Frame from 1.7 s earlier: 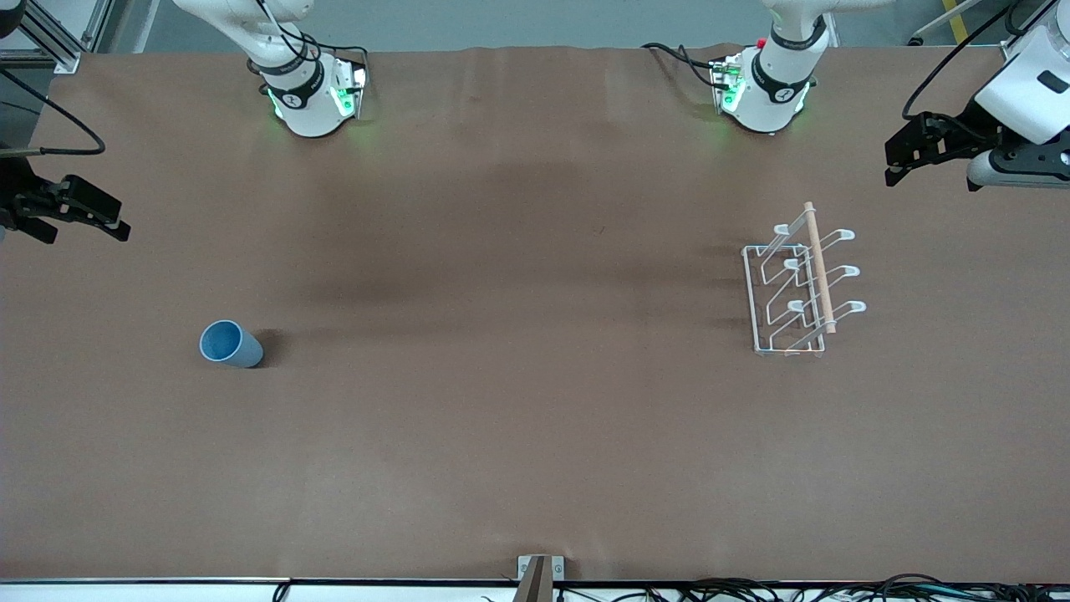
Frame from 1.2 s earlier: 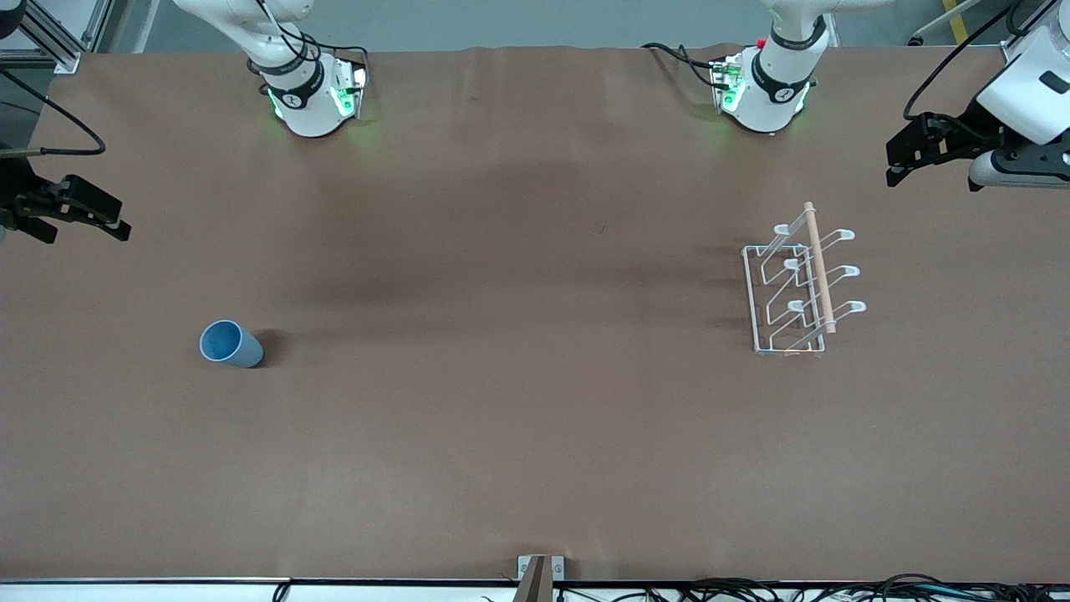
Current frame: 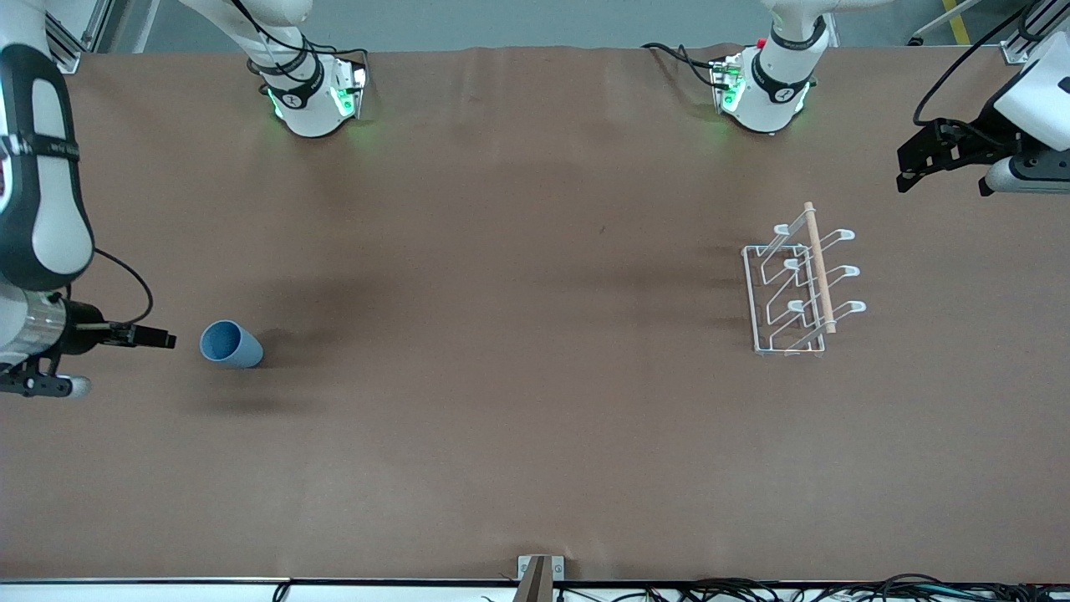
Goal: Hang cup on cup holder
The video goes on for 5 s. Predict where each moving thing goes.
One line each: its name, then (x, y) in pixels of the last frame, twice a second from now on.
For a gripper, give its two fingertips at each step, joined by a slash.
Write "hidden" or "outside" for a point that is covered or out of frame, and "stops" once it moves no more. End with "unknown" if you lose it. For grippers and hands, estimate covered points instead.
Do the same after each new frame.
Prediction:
blue cup: (231, 344) (233, 345) (236, 346) (239, 346) (298, 323) (359, 299) (417, 286) (458, 264) (465, 258) stops
robot's left gripper: (902, 188)/(978, 191) (901, 188)/(977, 191) (901, 188)/(977, 191) (900, 188)/(976, 192) (899, 189)/(974, 192) (882, 186)/(956, 193) (724, 189)/(790, 215) (586, 166)/(640, 207) (495, 166)/(539, 214) (478, 191)/(512, 243) (462, 213)/(489, 264)
robot's right gripper: (122, 336)/(168, 341) (165, 347)/(204, 349) (195, 341)/(220, 342) (211, 342)/(213, 342) (255, 317)/(256, 317) (335, 298)/(335, 297) (403, 283)/(403, 283) (439, 264)/(439, 263) (448, 256)/(449, 256) stops

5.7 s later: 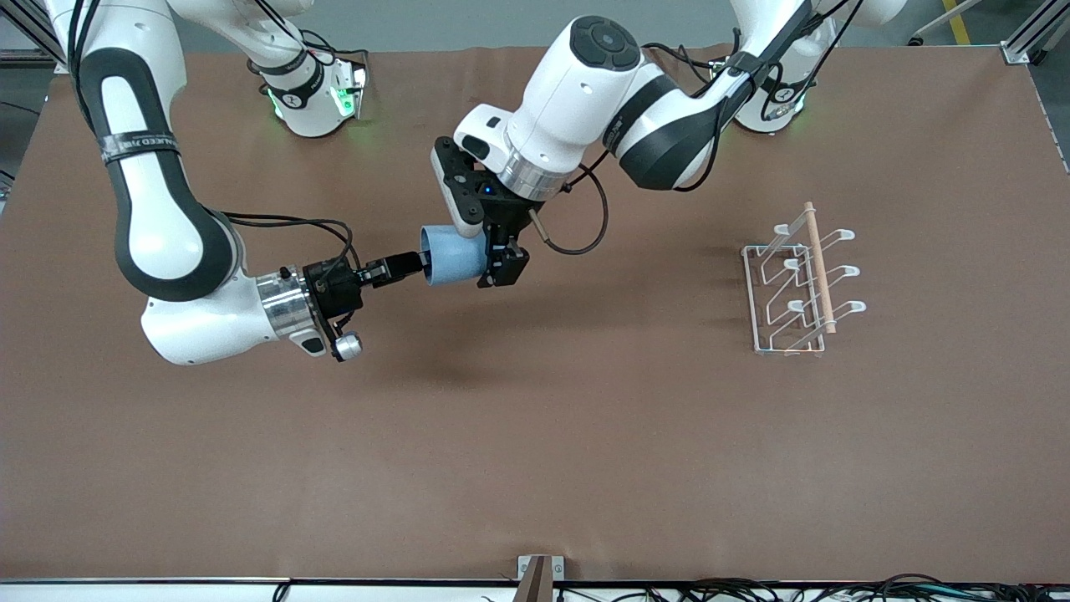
blue cup: (463, 254) (469, 260) (475, 265) (518, 280) (634, 301) (756, 302) (816, 298) (825, 296) (817, 299) (805, 299) (787, 310)
robot's left gripper: (462, 235)/(481, 284) (467, 249)/(480, 289) (469, 252)/(482, 292) (516, 264)/(530, 302) (645, 285)/(659, 326) (764, 278)/(780, 320) (825, 278)/(837, 320) (840, 279)/(849, 318) (827, 280)/(835, 319) (816, 282)/(826, 318) (802, 277)/(816, 320)
robot's right gripper: (445, 253)/(446, 252) (444, 251)/(446, 250) (434, 254)/(443, 251) (391, 269)/(411, 262) (282, 291)/(320, 283) (164, 284)/(225, 275) (85, 263)/(156, 256) (32, 236)/(105, 234) (42, 216)/(114, 214) stops

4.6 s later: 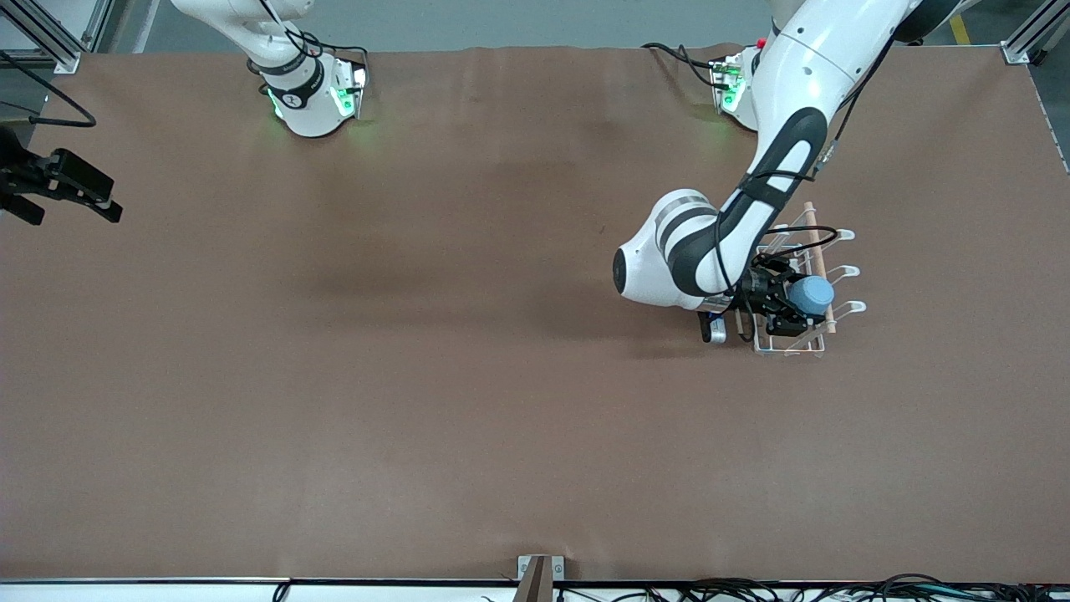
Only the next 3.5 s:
blue cup: (802, 299) (784, 313) stops
robot's left gripper: (814, 282)/(824, 318) (800, 278)/(815, 320) (776, 282)/(813, 315) (764, 263)/(829, 271) (833, 244)/(909, 241) (895, 208)/(973, 202) (911, 176)/(986, 170) (902, 171)/(977, 167)

